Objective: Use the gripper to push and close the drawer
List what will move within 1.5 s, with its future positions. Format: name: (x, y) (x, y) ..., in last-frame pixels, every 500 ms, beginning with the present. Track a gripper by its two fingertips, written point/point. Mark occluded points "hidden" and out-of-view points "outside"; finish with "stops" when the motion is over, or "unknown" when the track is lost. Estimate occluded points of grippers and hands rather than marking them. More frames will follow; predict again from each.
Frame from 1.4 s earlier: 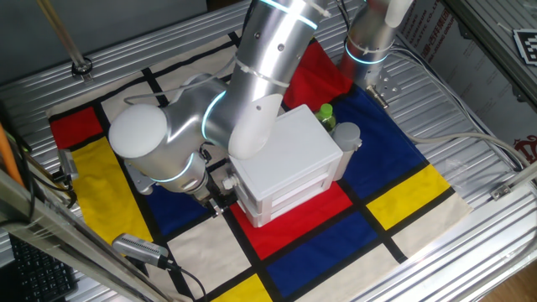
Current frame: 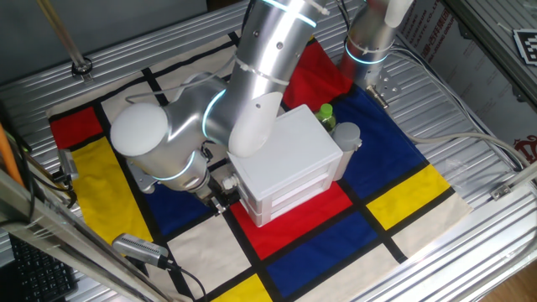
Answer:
robot gripper: (235, 202)/(216, 169) (227, 207)/(208, 174) (217, 219)/(199, 184) (207, 230)/(190, 194)

